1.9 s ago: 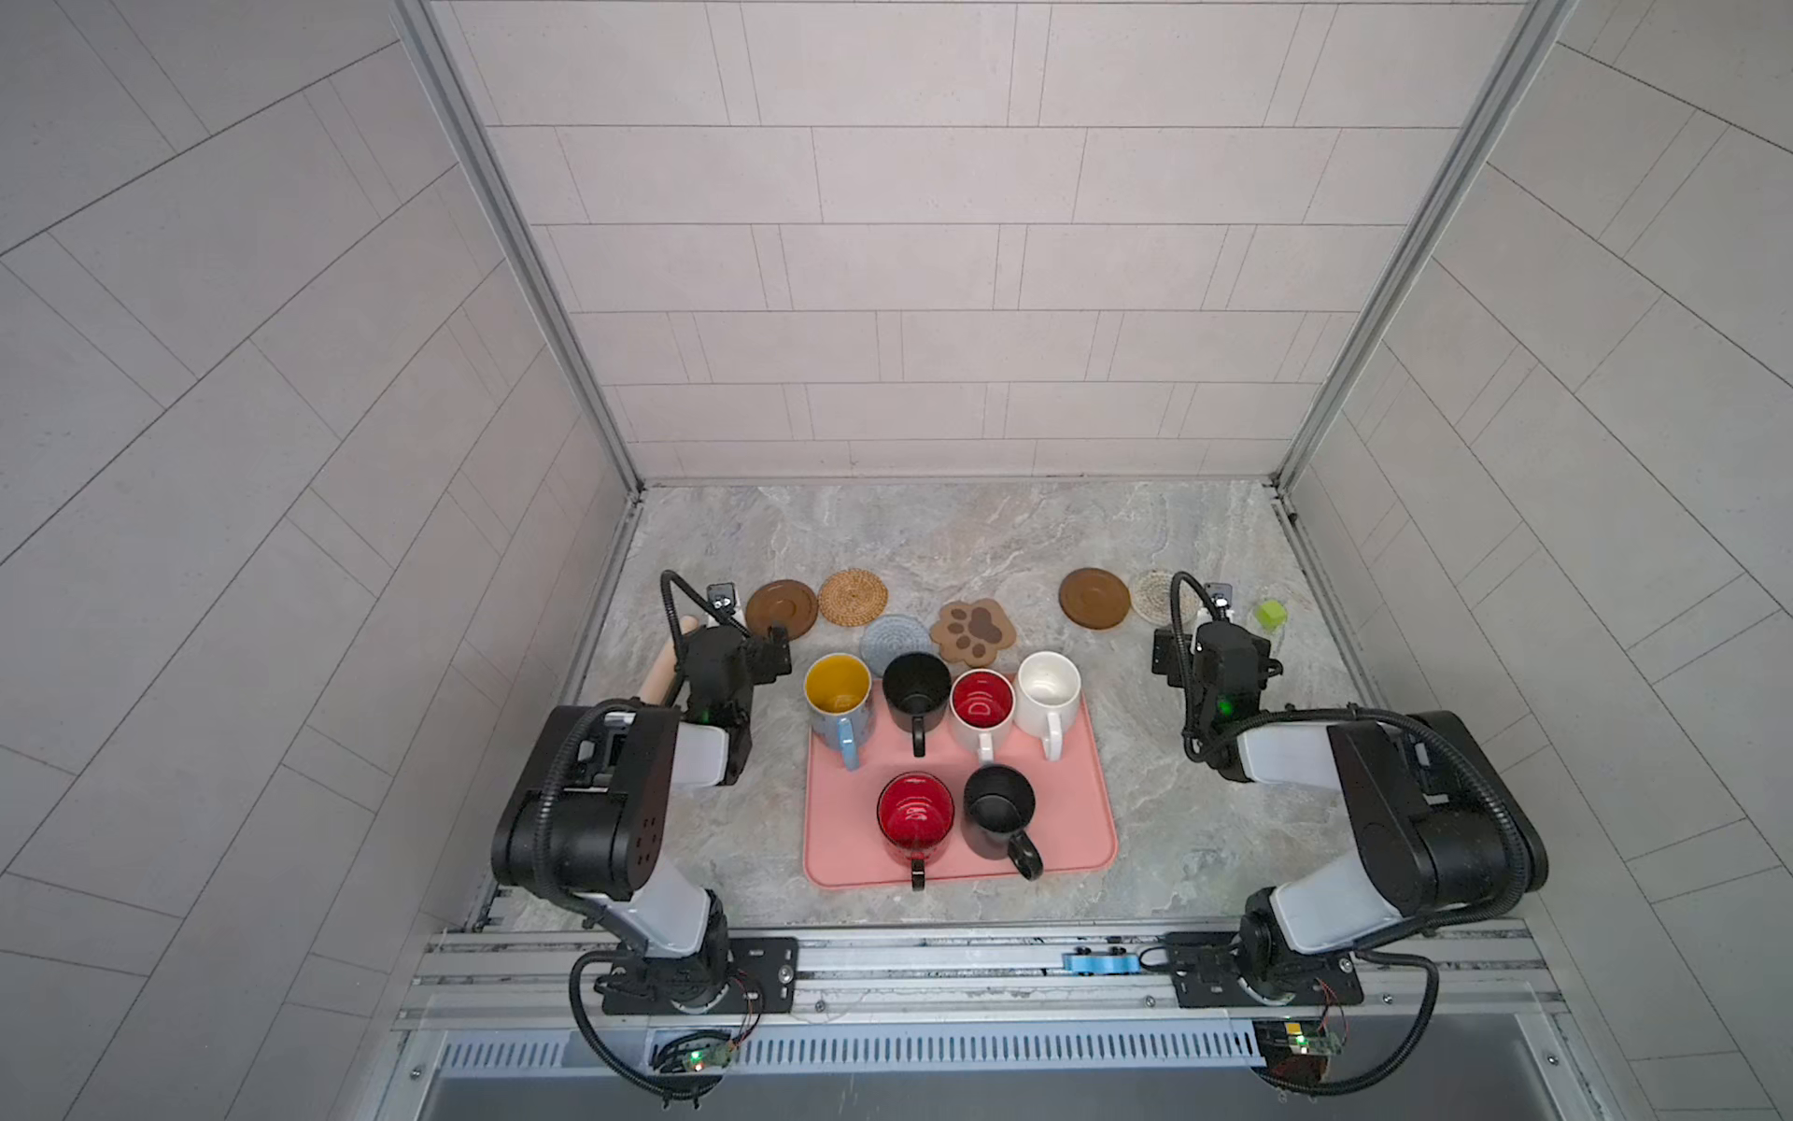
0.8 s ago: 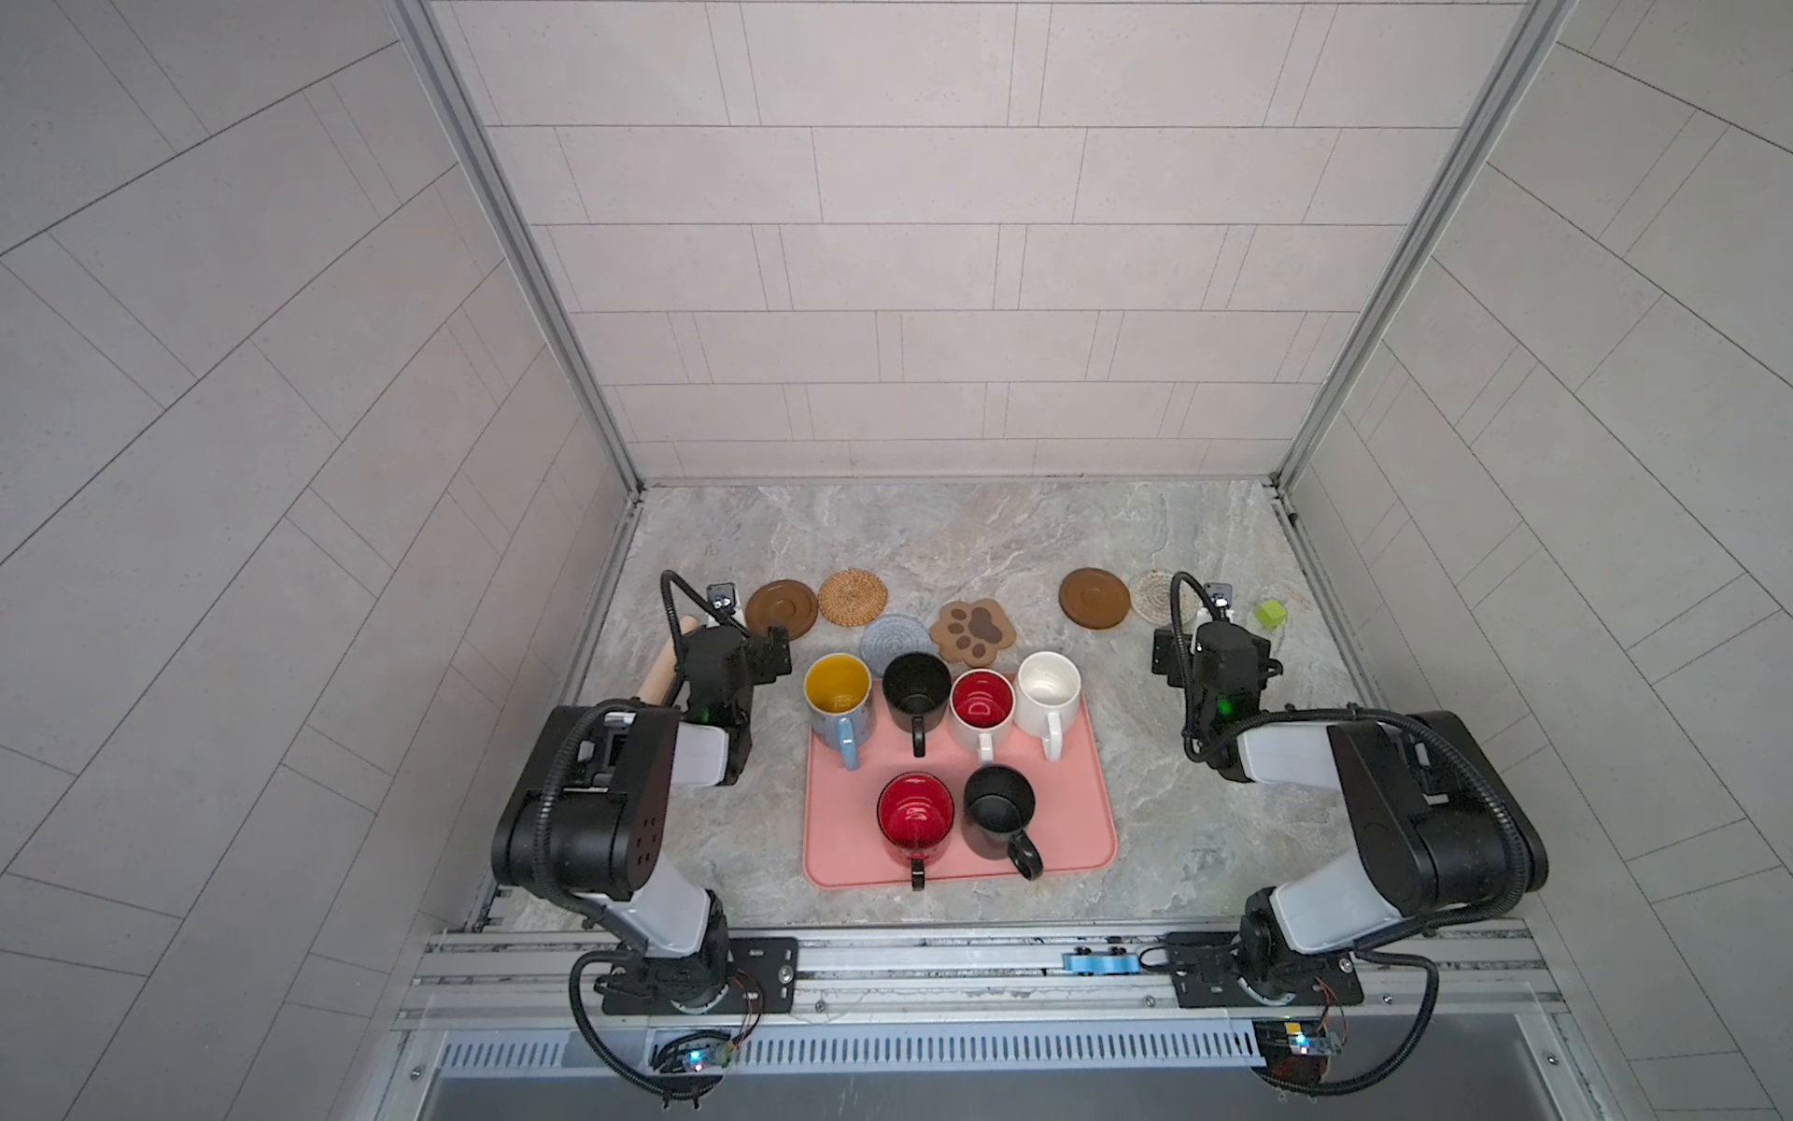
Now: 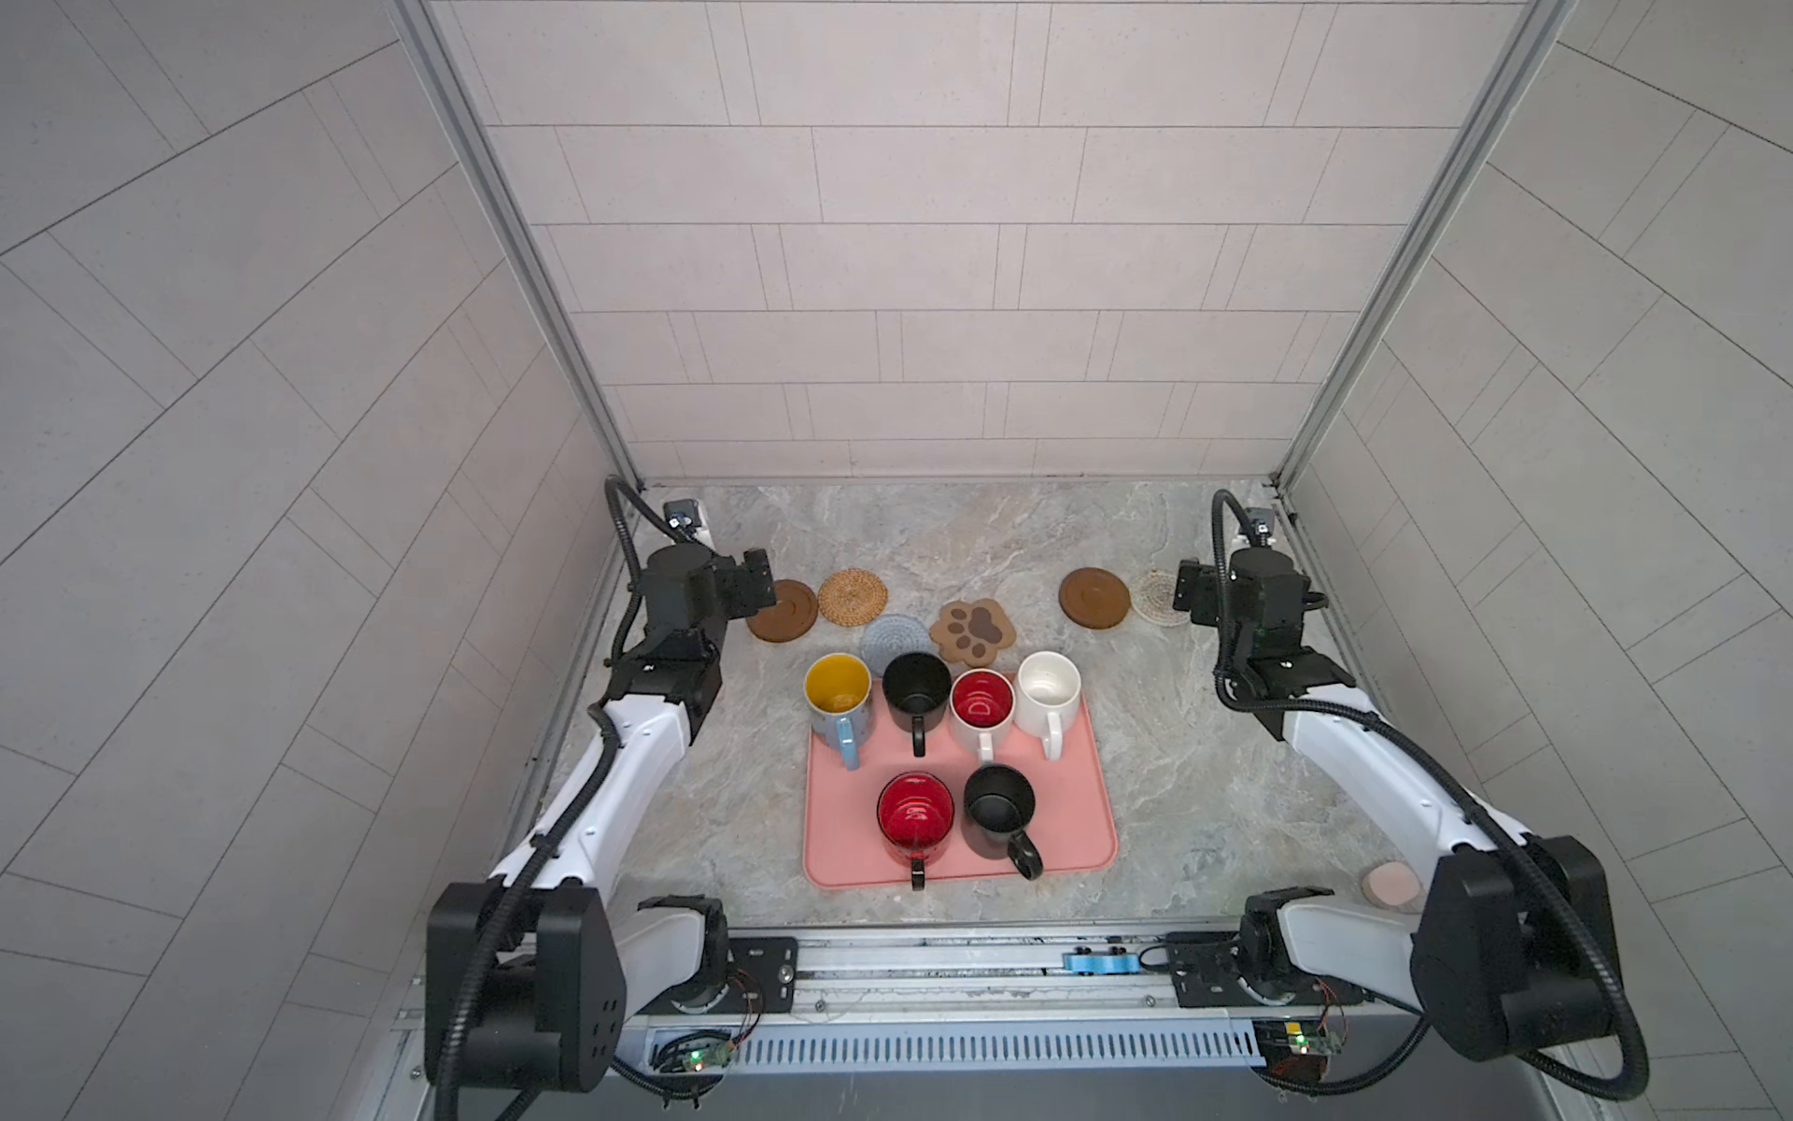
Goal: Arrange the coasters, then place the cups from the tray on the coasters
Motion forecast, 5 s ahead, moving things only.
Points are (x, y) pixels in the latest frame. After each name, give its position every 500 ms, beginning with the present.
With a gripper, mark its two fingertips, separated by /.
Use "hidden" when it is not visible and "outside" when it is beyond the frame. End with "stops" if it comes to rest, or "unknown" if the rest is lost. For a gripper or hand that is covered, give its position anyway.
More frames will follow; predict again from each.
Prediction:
left gripper: (768, 563)/(740, 569) (784, 563)/(759, 572) (814, 570)/(786, 579) (838, 575)/(807, 586) (838, 573)/(806, 584) (841, 576)/(807, 587) (858, 569)/(824, 580) (875, 563)/(841, 572) (893, 559)/(858, 570) (899, 565)/(863, 577) (908, 560)/(871, 571)
right gripper: (1179, 575)/(1202, 577) (1171, 600)/(1193, 605) (1140, 600)/(1162, 607) (1115, 600)/(1137, 608) (1112, 603)/(1132, 611) (1113, 603)/(1132, 612) (1114, 607)/(1134, 614) (1116, 611)/(1136, 617) (1121, 621)/(1141, 627) (1130, 637)/(1150, 642) (1132, 639)/(1151, 645)

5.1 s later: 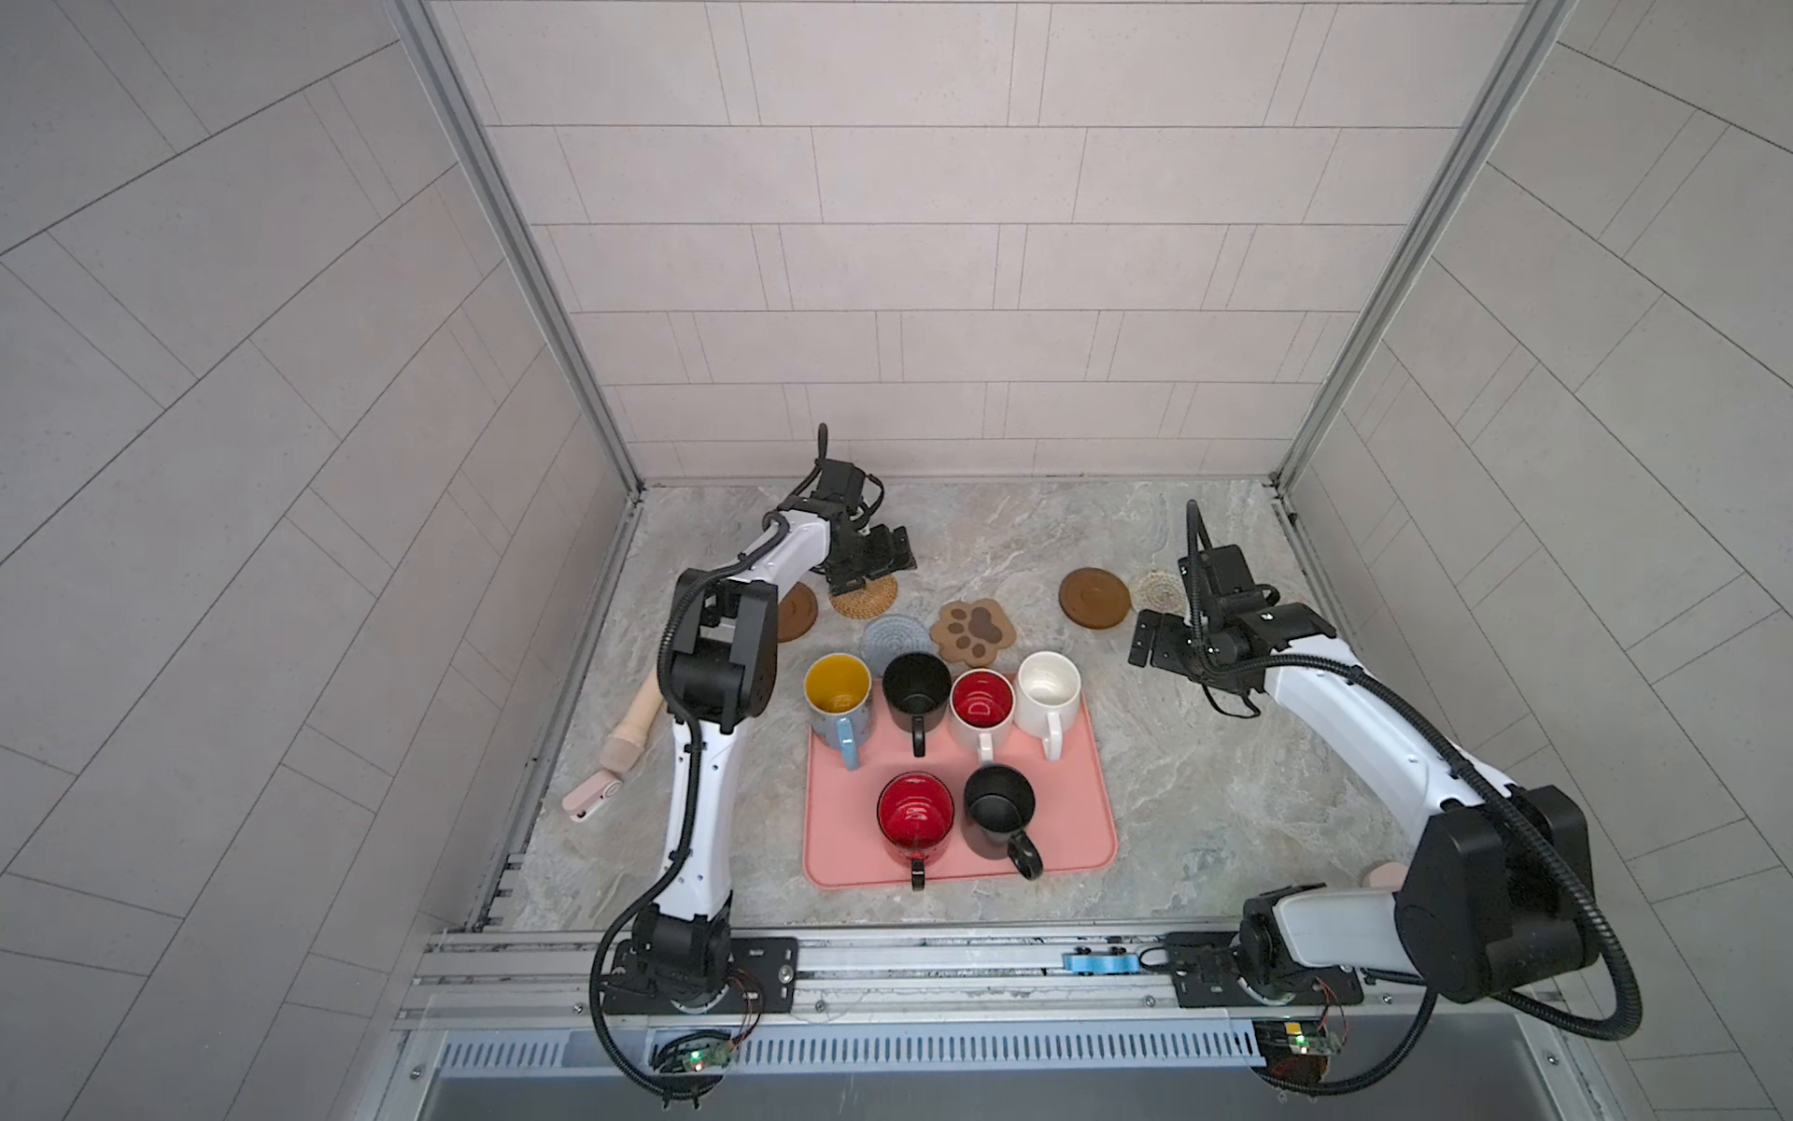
light woven round coaster: (863, 591) (872, 571) (880, 552) stops
left gripper: (910, 558)/(874, 569) (918, 540)/(883, 554) (924, 524)/(891, 541) (922, 522)/(891, 538) (914, 502)/(888, 519) (896, 521)/(869, 535) (852, 541)/(827, 555) (831, 527)/(806, 541) stops
right gripper: (1132, 639)/(1151, 645) (1130, 635)/(1150, 640) (1129, 630)/(1149, 636) (1129, 628)/(1149, 634) (1129, 603)/(1149, 609) (1073, 580)/(1093, 586) (989, 599)/(1009, 600) (941, 615)/(961, 622) (933, 637)/(952, 646) (939, 637)/(958, 645) (947, 622)/(964, 631)

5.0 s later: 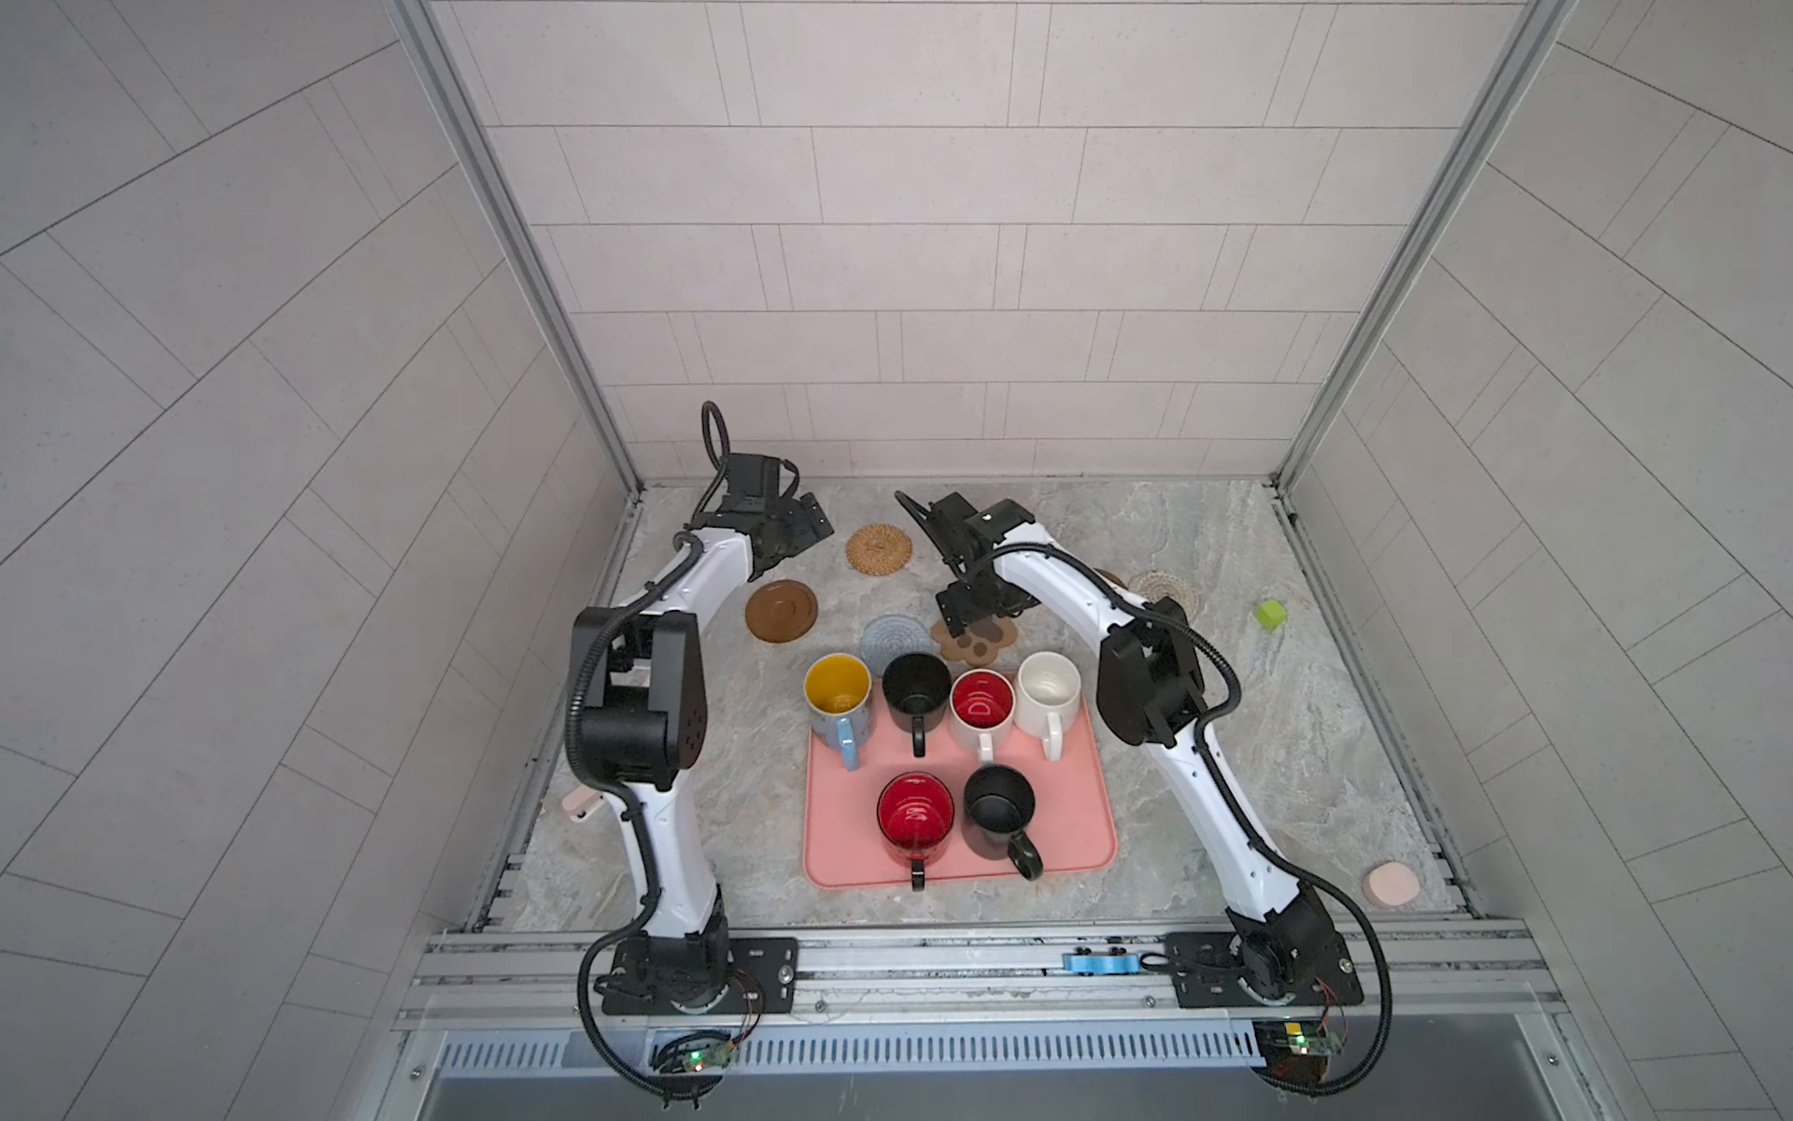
paw-shaped coaster: (972, 631) (972, 631) (972, 631) (974, 628) (984, 617) (995, 606) (999, 603) (996, 603) (992, 603) stops
right gripper: (947, 622)/(964, 631) (945, 622)/(961, 631) (937, 638)/(956, 648) (945, 648)/(962, 660) (950, 639)/(967, 650) (954, 624)/(970, 635) (962, 615)/(979, 626) (972, 622)/(989, 632) (977, 630)/(994, 638) (990, 627)/(1007, 635) (993, 624)/(1010, 632)

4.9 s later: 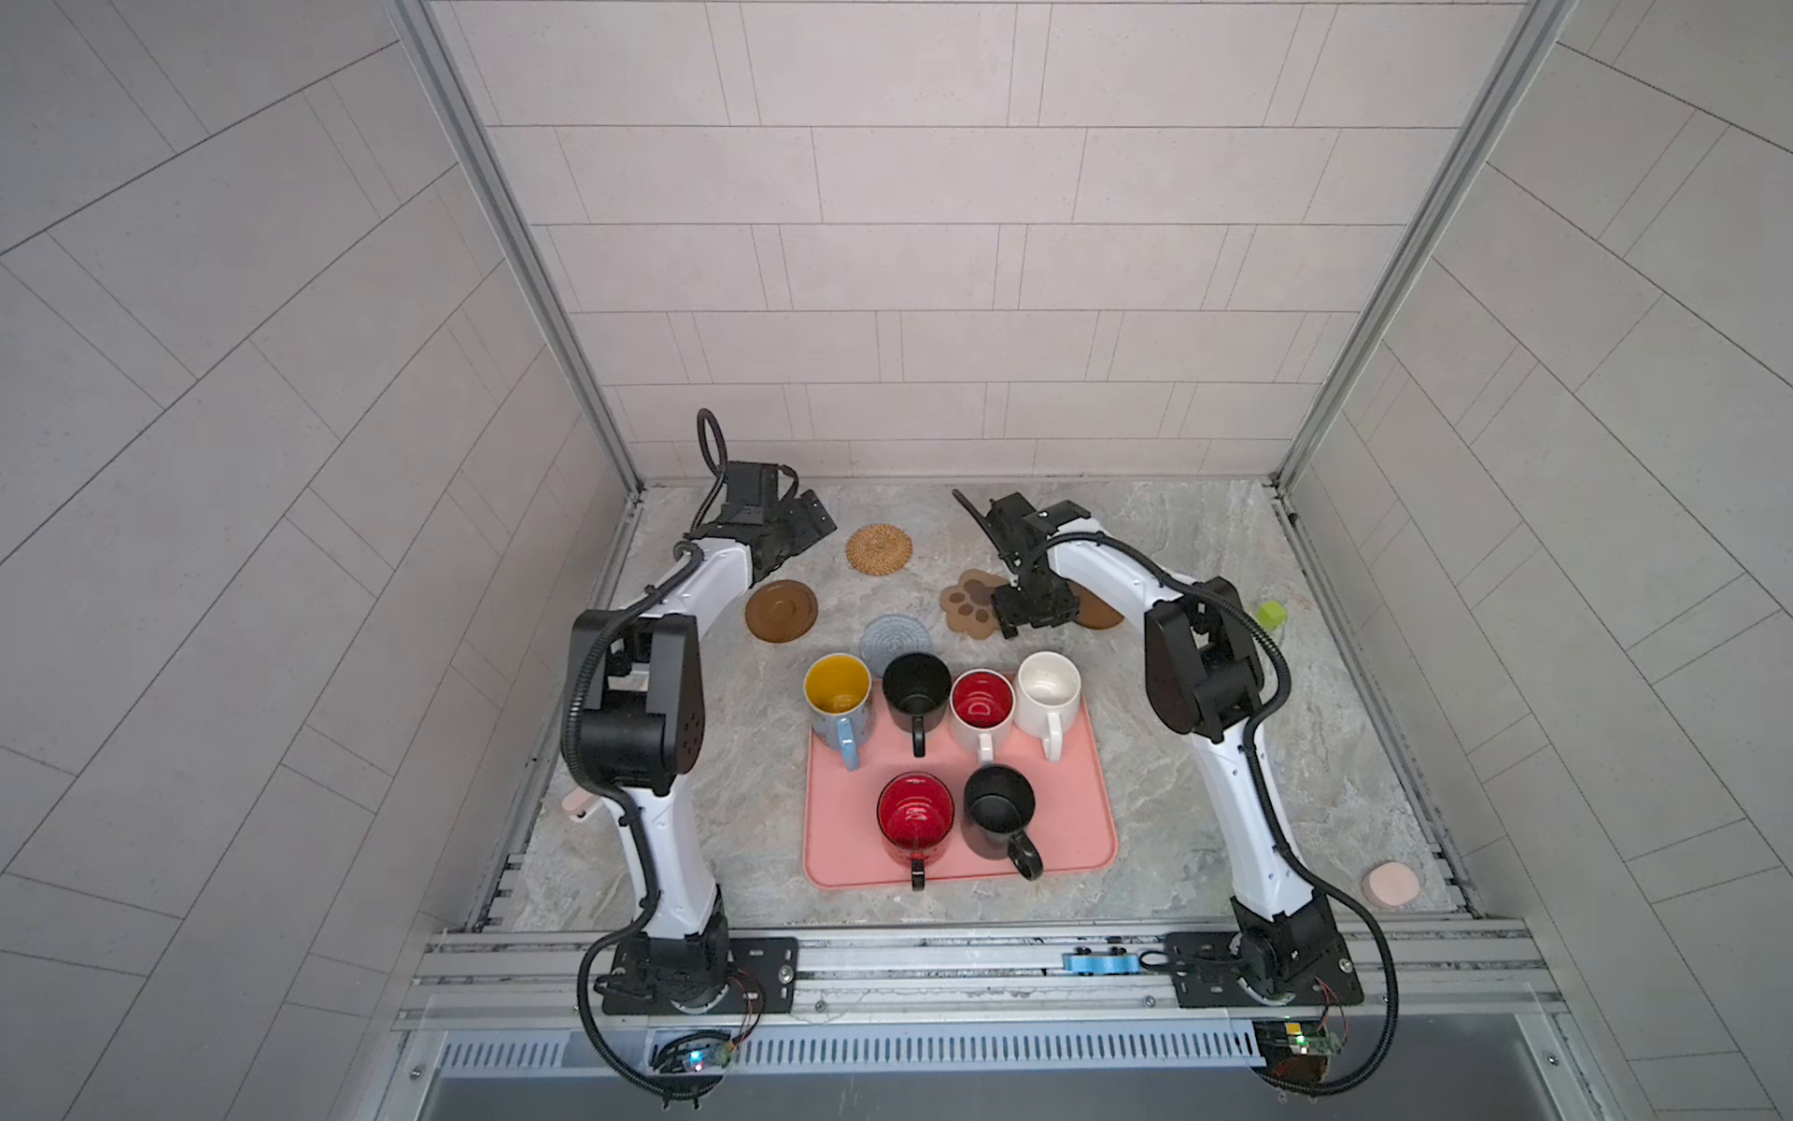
paw-shaped coaster: (978, 603) (978, 603) (978, 603) (978, 600) (977, 585) (974, 559) (968, 551) stops
right gripper: (1000, 625)/(1017, 633) (966, 620)/(983, 628) (959, 634)/(976, 639) (955, 638)/(972, 641) (954, 617)/(974, 622) (960, 593)/(979, 595) (954, 585)/(973, 587) (950, 583)/(969, 586) (952, 589)/(972, 589) (997, 575)/(1017, 575) (1035, 584)/(1054, 585)

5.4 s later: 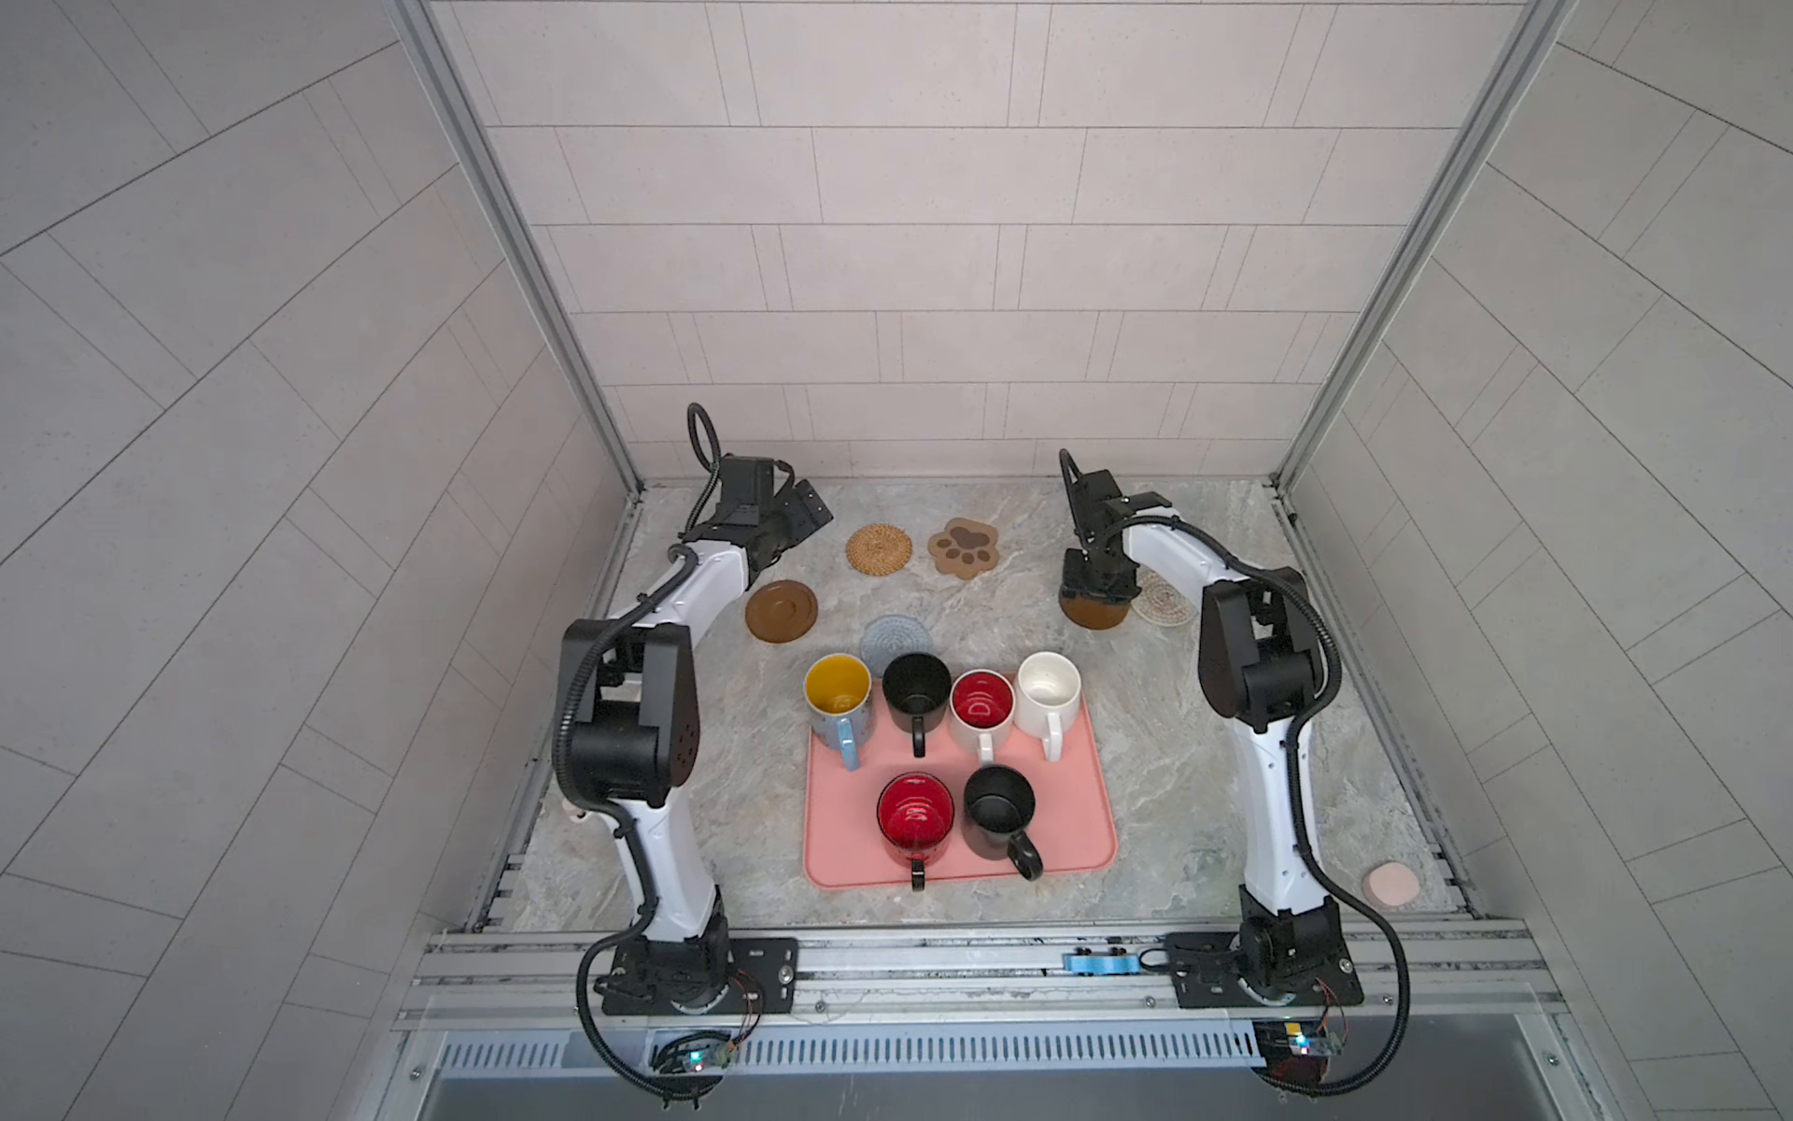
dark brown round wooden coaster: (1093, 597) (1093, 597) (1093, 597) (1093, 597) (1081, 594) (1070, 580) (1060, 568) (1053, 559) stops
right gripper: (1065, 591)/(1084, 594) (1063, 585)/(1082, 588) (1057, 583)/(1077, 586) (1059, 585)/(1078, 588) (1049, 576)/(1069, 581) (1039, 558)/(1059, 566) (1031, 545)/(1050, 556) stops

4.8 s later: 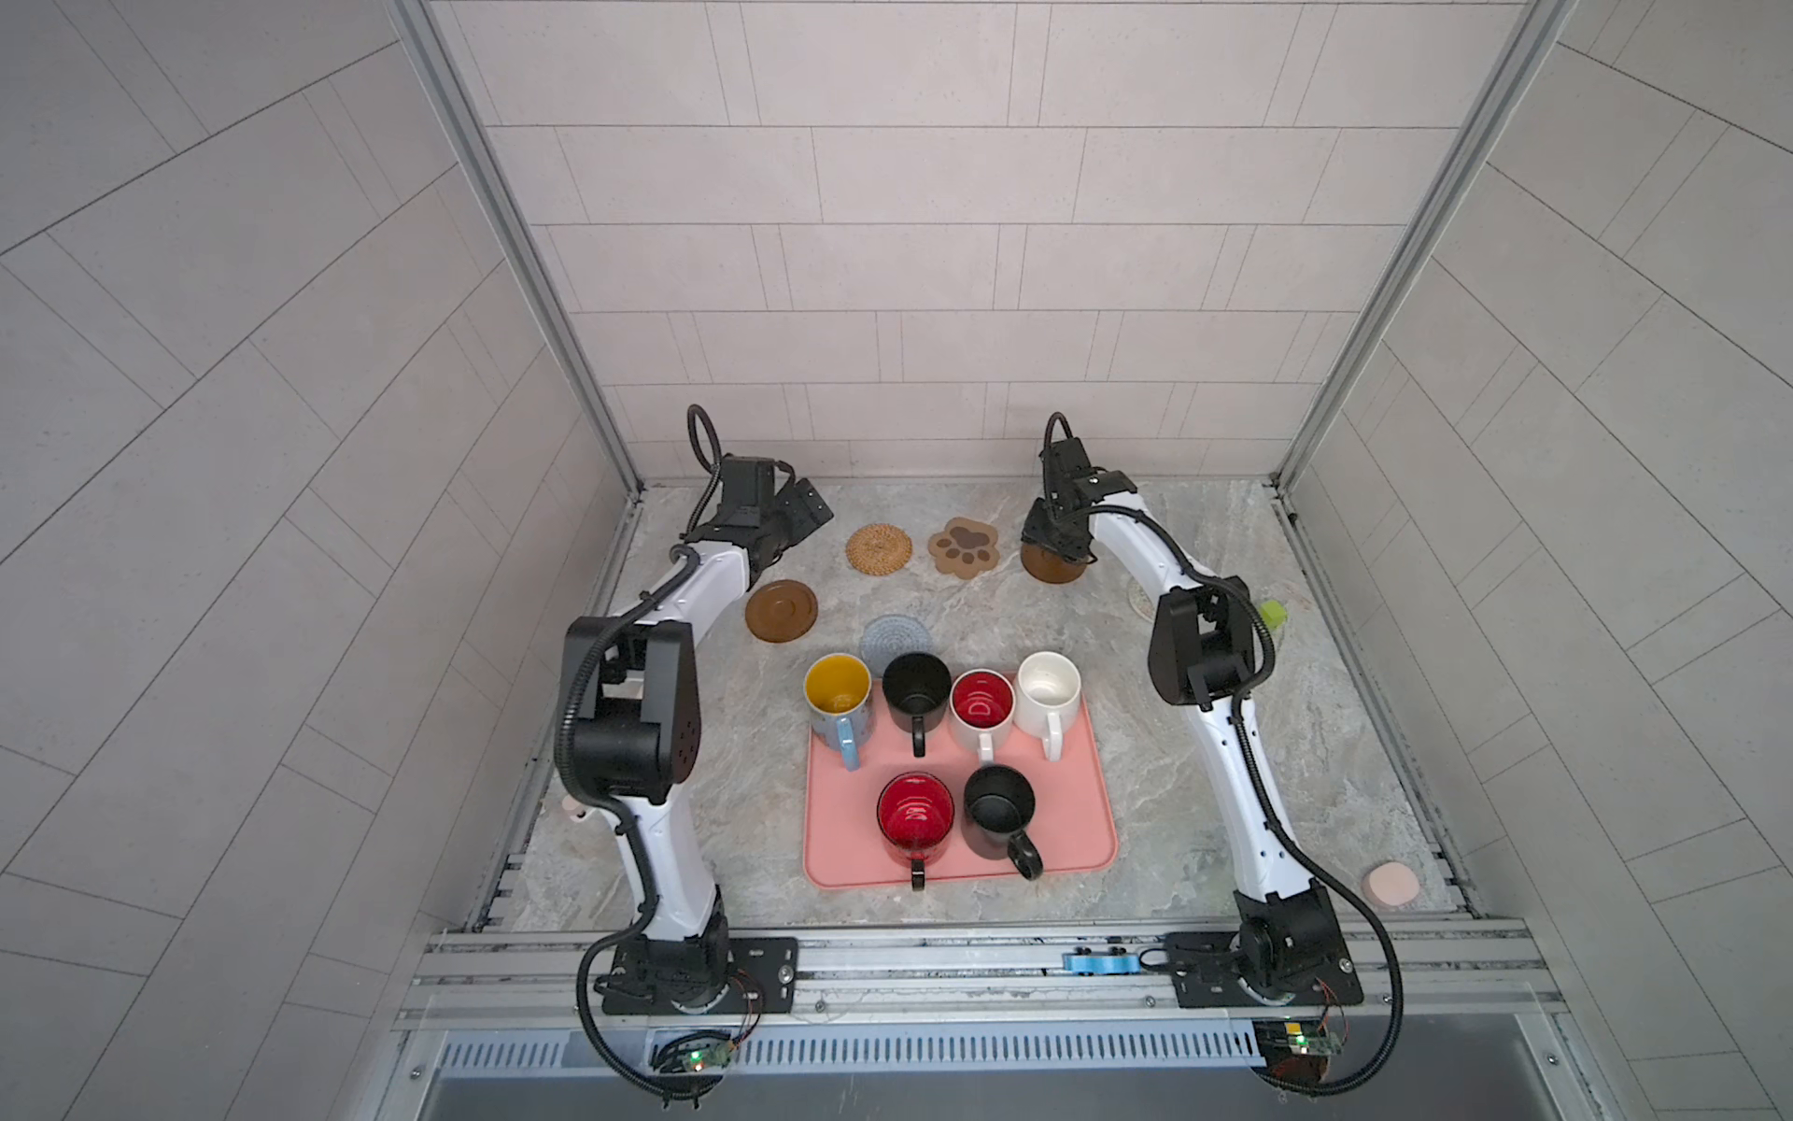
left gripper: (829, 510)/(804, 527) (829, 510)/(804, 527) (829, 510)/(804, 527) (829, 510)/(804, 527) (829, 510)/(804, 527) (829, 510)/(804, 527) (829, 512)/(797, 533) (829, 515)/(784, 544) (832, 567)/(773, 594) (832, 581)/(770, 606) (832, 582)/(770, 607)
right gripper: (1025, 538)/(1045, 549) (1051, 543)/(1071, 554) (1061, 570)/(1081, 581) (1057, 562)/(1077, 573) (1054, 559)/(1074, 572) (1052, 556)/(1071, 570) (1056, 549)/(1076, 563) (1066, 540)/(1085, 554) (1074, 545)/(1094, 559) (1027, 564)/(1048, 576) (966, 587)/(988, 596)

